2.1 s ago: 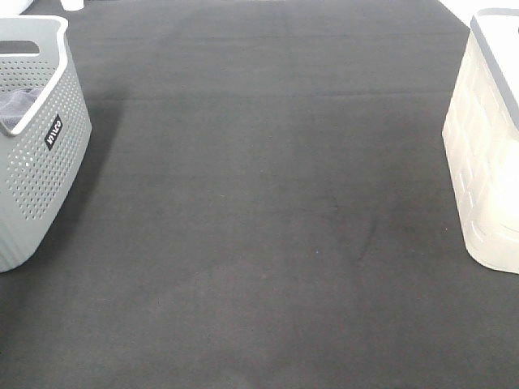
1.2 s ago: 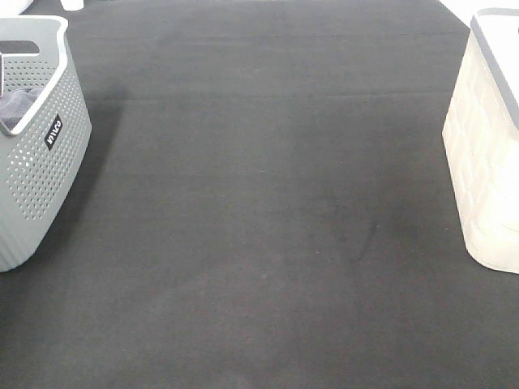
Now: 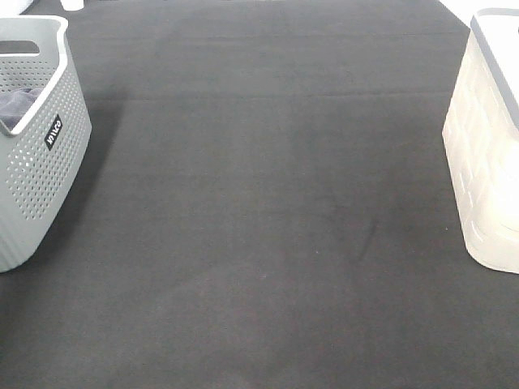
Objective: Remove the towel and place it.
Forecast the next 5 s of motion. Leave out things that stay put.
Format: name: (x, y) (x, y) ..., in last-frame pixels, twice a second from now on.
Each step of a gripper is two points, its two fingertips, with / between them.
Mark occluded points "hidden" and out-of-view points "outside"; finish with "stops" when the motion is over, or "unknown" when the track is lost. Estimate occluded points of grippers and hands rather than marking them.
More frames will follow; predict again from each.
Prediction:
grey towel: (15, 108) (13, 100) (13, 87) (16, 67) (81, 59) (145, 50) (205, 47) (250, 57) (257, 71) (250, 72) (270, 79)
right gripper: outside outside outside outside outside outside (379, 110)/(426, 80) (327, 109)/(366, 73) (263, 103)/(299, 66) (246, 101)/(277, 67) (237, 90)/(269, 63)

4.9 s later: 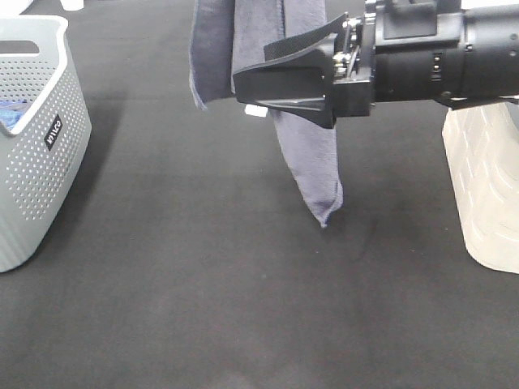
grey towel: (274, 79) (262, 79) (274, 79) (276, 79) (277, 78) (277, 79) (277, 86) (268, 113) (282, 101) (271, 76) (261, 61)
right gripper: (234, 87)/(265, 59) (244, 100)/(278, 74) (247, 107)/(282, 82) (253, 98)/(291, 72) (259, 89)/(300, 63) (254, 107)/(295, 84) (261, 119)/(274, 111) (331, 172)/(330, 165) (415, 93)/(413, 86) outside outside

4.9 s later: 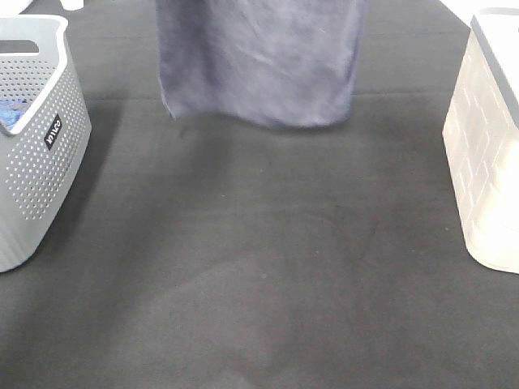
grey towel: (259, 57) (267, 71) (261, 108) (255, 139) (256, 164) (252, 190) (243, 212) (246, 218) (239, 223) (233, 237) (233, 237)
left gripper: outside (165, 66)/(161, 63) (160, 114)/(156, 111) (147, 168)/(143, 164) (135, 211)/(131, 207) (119, 251)/(115, 246) (93, 286)/(90, 280) (92, 286)/(88, 281) (66, 293)/(64, 287) (63, 303)/(60, 295) (66, 322)/(62, 293)
right gripper: outside (381, 68)/(384, 65) (372, 111)/(376, 108) (377, 165)/(382, 162) (391, 214)/(397, 211) (393, 253)/(399, 250) (384, 276)/(390, 274) (390, 298)/(397, 296) (388, 299)/(397, 298) (377, 311)/(402, 304) (368, 308)/(408, 299)

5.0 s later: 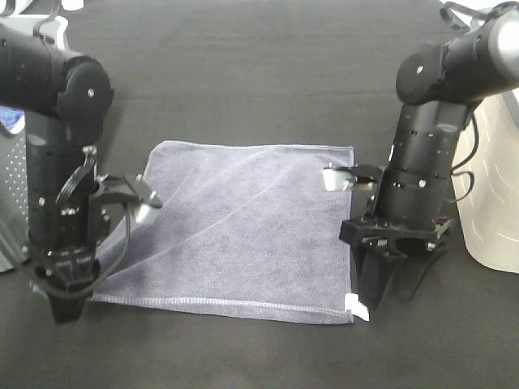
left gripper: (66, 322)/(62, 293) (90, 311)/(82, 290) (107, 292)/(100, 278) (100, 232)/(95, 223) (90, 181)/(86, 174) stops
right gripper: (368, 308)/(408, 299) (367, 281)/(404, 271) (366, 263)/(402, 254) (339, 280)/(369, 267) (315, 303)/(338, 287) (324, 324)/(348, 309) (333, 344)/(357, 332) (346, 358)/(362, 346) (359, 370)/(367, 357) (365, 377)/(373, 364) (366, 379)/(374, 366)

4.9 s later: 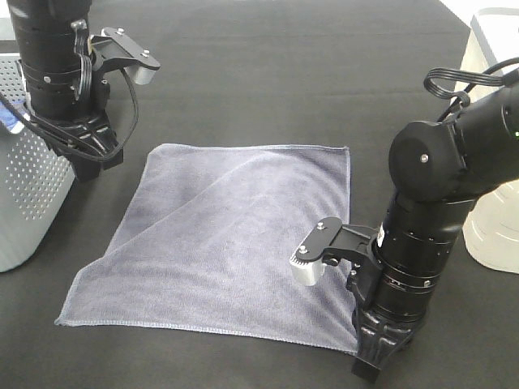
left gripper: (88, 180)/(84, 173) (88, 180)/(84, 173) (89, 181)/(85, 174) (100, 181)/(95, 175) outside outside outside outside outside outside outside
right gripper: (365, 378)/(373, 366) (371, 383)/(381, 370) (352, 354)/(371, 340) (319, 277)/(329, 264) outside outside outside outside outside outside outside

